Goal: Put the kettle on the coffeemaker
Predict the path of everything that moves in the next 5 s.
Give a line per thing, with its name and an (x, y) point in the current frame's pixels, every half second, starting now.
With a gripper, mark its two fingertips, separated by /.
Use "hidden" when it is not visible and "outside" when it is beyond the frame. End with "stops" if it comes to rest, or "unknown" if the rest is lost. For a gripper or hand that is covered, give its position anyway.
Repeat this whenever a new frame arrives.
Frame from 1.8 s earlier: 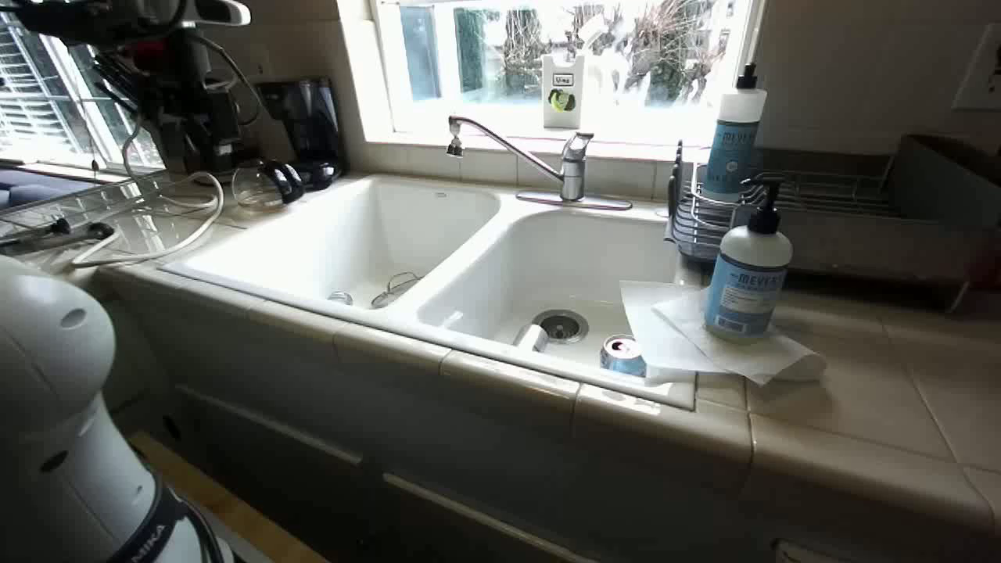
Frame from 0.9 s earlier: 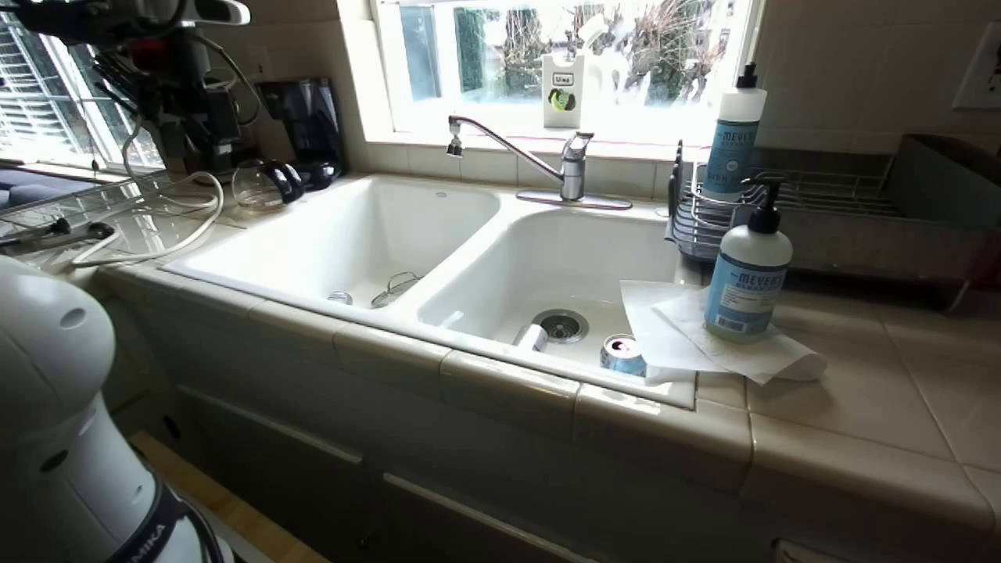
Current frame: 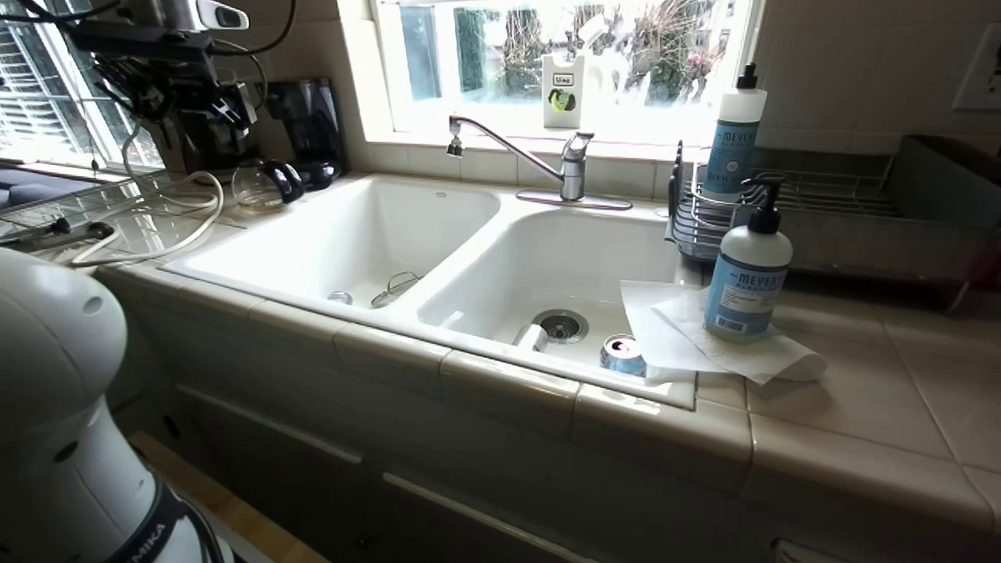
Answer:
gripper: (240, 152)/(179, 148) (267, 146)/(212, 155) (282, 128)/(237, 144) (286, 144)/(244, 159) (294, 142)/(254, 156) (292, 142)/(252, 156) (287, 146)/(247, 159) (285, 151)/(245, 163) (294, 155)/(256, 169) (293, 160)/(267, 171) (289, 164)/(269, 173)

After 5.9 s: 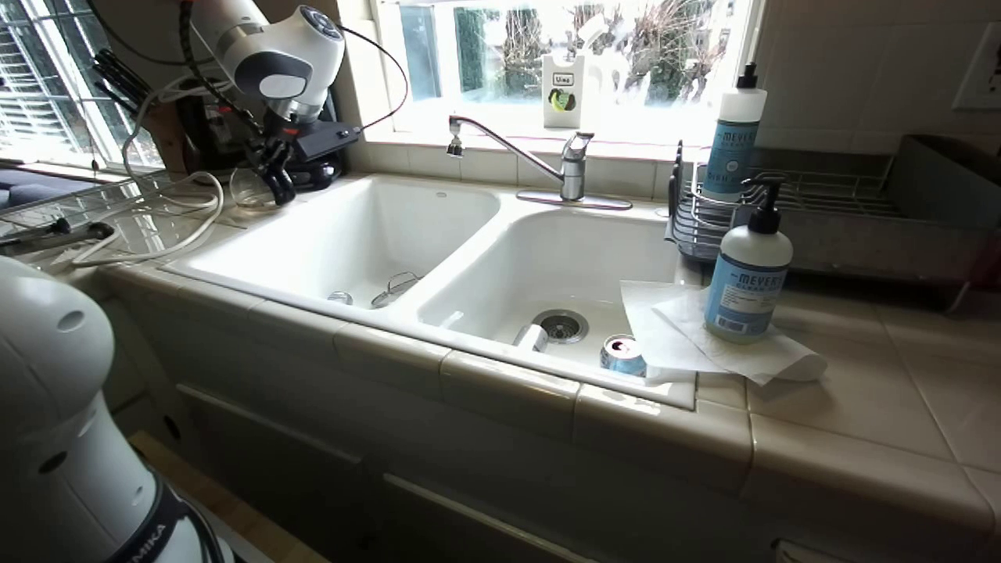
glass coffee carafe: (261, 185) (261, 185) (261, 185) (260, 183) (259, 172) (265, 156) (280, 151) (292, 147) stops
gripper: (278, 167)/(261, 173) (280, 172)/(266, 177) (280, 169)/(265, 174) (277, 168)/(266, 172) (274, 159)/(262, 161) (287, 138)/(274, 139) (304, 134)/(291, 134) stops

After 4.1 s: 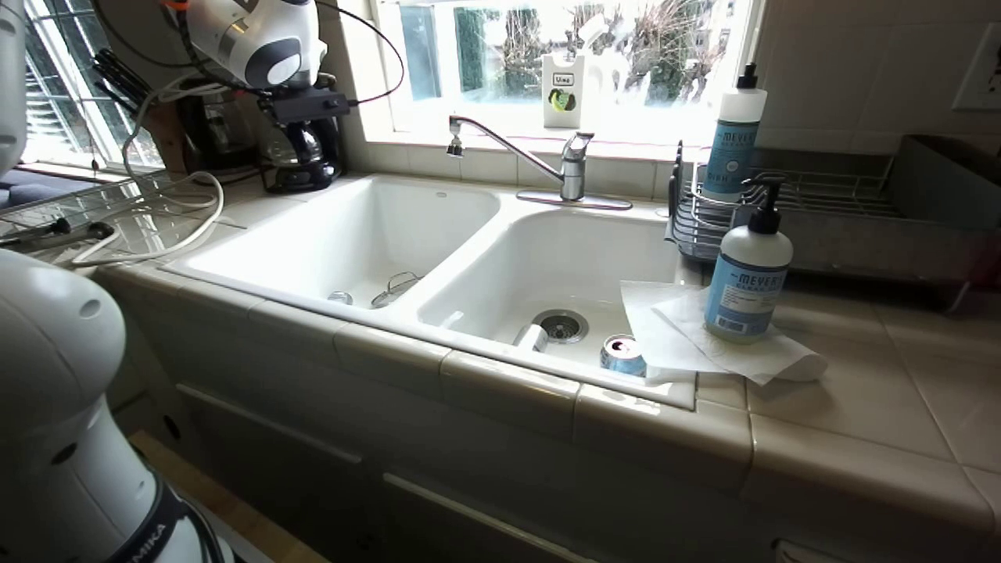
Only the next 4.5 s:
gripper: (302, 129)/(290, 131) (302, 129)/(290, 131) (304, 129)/(292, 131) (313, 128)/(301, 130) (312, 127)/(300, 130) (310, 128)/(298, 131) (314, 131)/(288, 137) (323, 130)/(287, 141) (291, 138)/(245, 140) (266, 138)/(207, 139)

